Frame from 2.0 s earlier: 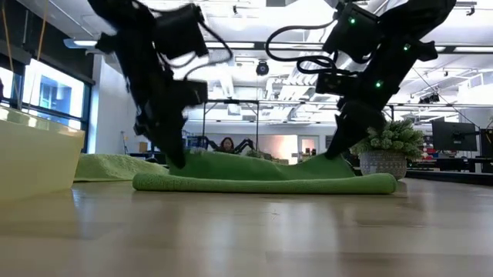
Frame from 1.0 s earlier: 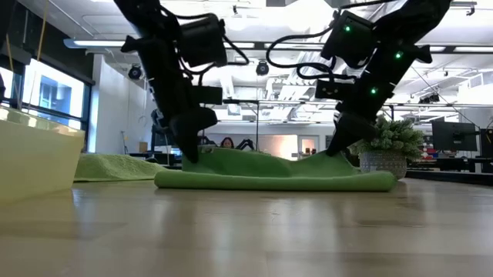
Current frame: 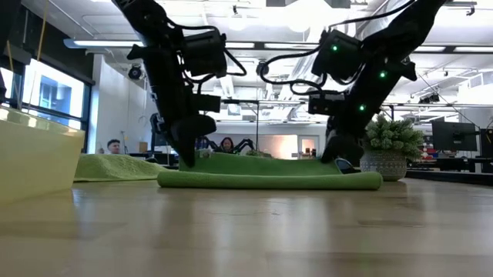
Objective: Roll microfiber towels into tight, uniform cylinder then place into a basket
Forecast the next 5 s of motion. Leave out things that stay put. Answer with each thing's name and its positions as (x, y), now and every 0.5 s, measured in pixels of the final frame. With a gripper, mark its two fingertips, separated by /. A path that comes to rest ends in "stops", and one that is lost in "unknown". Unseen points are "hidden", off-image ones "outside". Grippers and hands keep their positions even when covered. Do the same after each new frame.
green microfiber towel: (267, 175) (266, 173) (266, 173) (266, 177) (270, 180) (287, 183) (294, 186) (292, 187) (284, 191) (287, 193) (289, 194)
robot's left gripper: (190, 156)/(190, 156) (189, 153)/(189, 153) (189, 150)/(190, 151) (198, 139)/(203, 144) (199, 168)/(200, 171) (212, 177)/(217, 176) (253, 137)/(255, 135) (213, 170)/(211, 172) (208, 172)/(205, 166) (246, 143)/(242, 142) (221, 169)/(215, 172)
robot's right gripper: (321, 160)/(321, 160) (317, 153)/(317, 153) (317, 155)/(318, 151) (310, 162)/(317, 163) (320, 164)/(325, 167) (341, 178)/(342, 175) (339, 161)/(345, 161) (369, 174)/(377, 173) (352, 168)/(356, 163) (334, 161)/(339, 161) (349, 161)/(354, 160)

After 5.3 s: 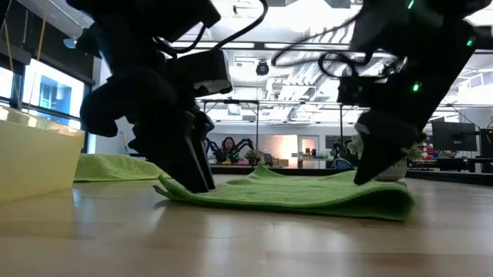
green microfiber towel: (290, 194) (308, 193) (327, 192) (345, 192) (352, 192) (356, 193) stops
robot's left gripper: (210, 179)/(204, 181) (247, 140)/(239, 139) (245, 137)/(227, 145) (245, 160)/(224, 172) (263, 178)/(241, 193) (249, 192)/(248, 193) (253, 174)/(253, 174) (246, 179)/(246, 179) stops
robot's right gripper: (355, 183)/(359, 179) (346, 176)/(348, 169) (442, 168)/(418, 161) (450, 197)/(419, 183) (455, 199)/(419, 185) (463, 198)/(438, 189) (467, 200)/(464, 199) outside/(473, 185) (488, 211)/(455, 200) outside/(465, 206) outside/(459, 194)

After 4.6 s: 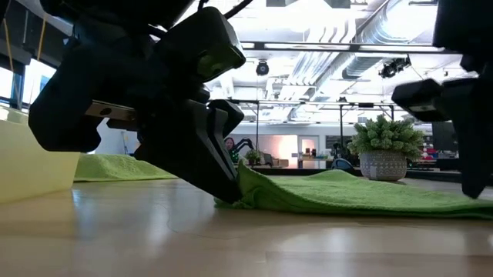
green microfiber towel: (355, 195) (355, 195) (356, 195) (352, 189) (331, 178) (312, 179) (308, 179) (307, 176) (307, 176) (305, 178) (304, 181)
robot's left gripper: (244, 181)/(243, 181) (243, 181)/(243, 181) (243, 181)/(243, 181) (246, 163)/(246, 163) (238, 147)/(238, 146) (226, 164)/(226, 164) (222, 168)/(222, 168) (225, 170)/(225, 170) stops
robot's right gripper: outside/(466, 197) outside/(459, 194) outside/(458, 218) (481, 212)/(478, 211) (446, 179)/(445, 179) (403, 178)/(402, 178) (401, 180)/(394, 177) (408, 137)/(391, 138) (378, 104)/(363, 110) (374, 188)/(362, 189) (372, 173)/(362, 173)

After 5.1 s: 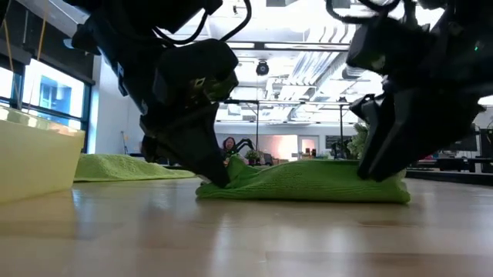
green microfiber towel: (303, 182) (303, 182) (302, 182) (303, 183) (304, 185) (304, 186) (305, 186) (304, 186) (300, 186) (292, 180) (272, 182)
robot's left gripper: (229, 170)/(229, 170) (231, 168)/(232, 168) (229, 123)/(233, 118) (252, 131)/(245, 129) (233, 164)/(225, 170) (226, 170)/(221, 174) (220, 176)/(219, 177) (217, 178)/(216, 178) (204, 182)/(204, 181) (196, 162)/(196, 161) (188, 171)/(188, 170)
robot's right gripper: (368, 179)/(359, 177) (371, 202)/(359, 195) (380, 212)/(365, 204) (381, 213)/(367, 205) (380, 213)/(367, 206) (379, 208)/(366, 201) (389, 128)/(367, 133) (384, 200)/(364, 185) (384, 211)/(379, 207) (366, 182)/(365, 182) (332, 183)/(332, 183)

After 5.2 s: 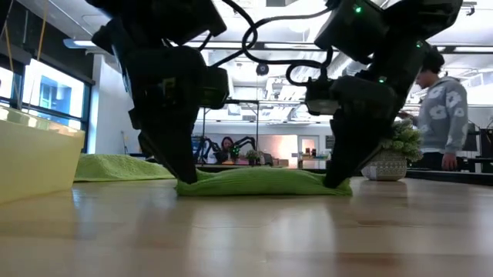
robot's left gripper: (193, 173)/(194, 172) (193, 119)/(191, 111) (222, 148)/(217, 147) (212, 173)/(210, 176) (210, 180)/(208, 182) (210, 181)/(209, 183) (210, 181)/(209, 183) (208, 162)/(207, 162) (198, 139)/(193, 133) (201, 125)/(195, 125) (213, 136)/(207, 138)
robot's right gripper: (329, 193)/(329, 193) (330, 196)/(330, 196) (328, 195)/(328, 195) (327, 195)/(328, 195) (327, 132)/(321, 136) (318, 165)/(310, 158) (316, 184)/(305, 172) (320, 200)/(314, 191) (323, 203)/(323, 203) (346, 193)/(346, 193) (337, 191)/(337, 191)

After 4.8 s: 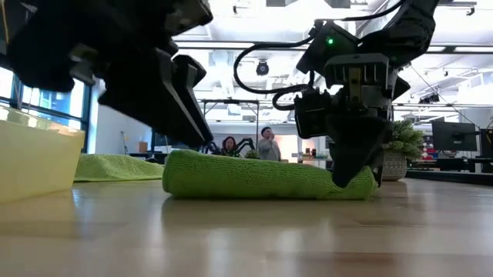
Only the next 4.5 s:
green microfiber towel: (267, 178) (268, 182) (266, 182) (262, 182) (257, 182) (254, 182) (251, 182) (249, 183) (247, 183) (238, 175)
robot's left gripper: (214, 126)/(207, 127) (206, 155)/(199, 160) (195, 178)/(194, 178) (183, 185)/(183, 184) (180, 193)/(179, 192) (180, 194)/(180, 193) (182, 194)/(181, 192) (182, 193)/(182, 192) (183, 191)/(183, 189) (174, 157)/(170, 149)
robot's right gripper: (338, 191)/(338, 191) (337, 191)/(337, 191) (332, 190)/(332, 192) (338, 150)/(325, 155) (367, 164)/(343, 158) (371, 164)/(348, 158) (355, 181)/(337, 172) (342, 183)/(325, 174) (336, 208)/(315, 194) (324, 204)/(323, 203)

